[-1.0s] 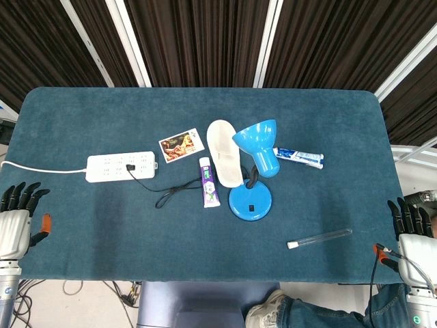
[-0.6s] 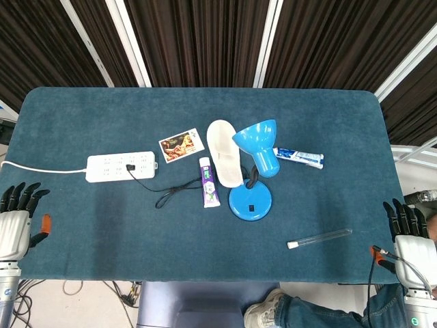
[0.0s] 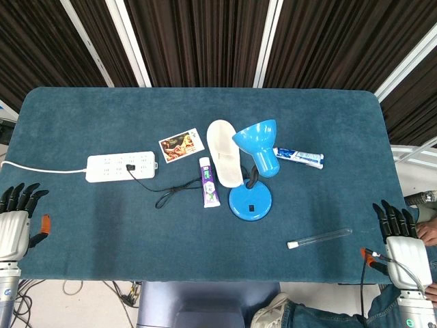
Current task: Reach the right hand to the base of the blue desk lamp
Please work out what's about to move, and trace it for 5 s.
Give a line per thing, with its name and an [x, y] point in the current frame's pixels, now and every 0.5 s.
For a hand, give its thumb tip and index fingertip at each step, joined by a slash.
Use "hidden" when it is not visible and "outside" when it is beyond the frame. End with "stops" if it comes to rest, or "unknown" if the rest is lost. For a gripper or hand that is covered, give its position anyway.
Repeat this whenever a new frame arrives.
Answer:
right robot hand: [362, 249]/[374, 204] [326, 247]/[320, 204] [283, 242]/[274, 206] [263, 241]/[252, 207] [262, 240]/[252, 207] [262, 241]/[252, 208] [262, 243]/[252, 209] [263, 241]/[253, 207] [274, 236]/[268, 199] [320, 242]/[322, 198] [350, 253]/[358, 206]

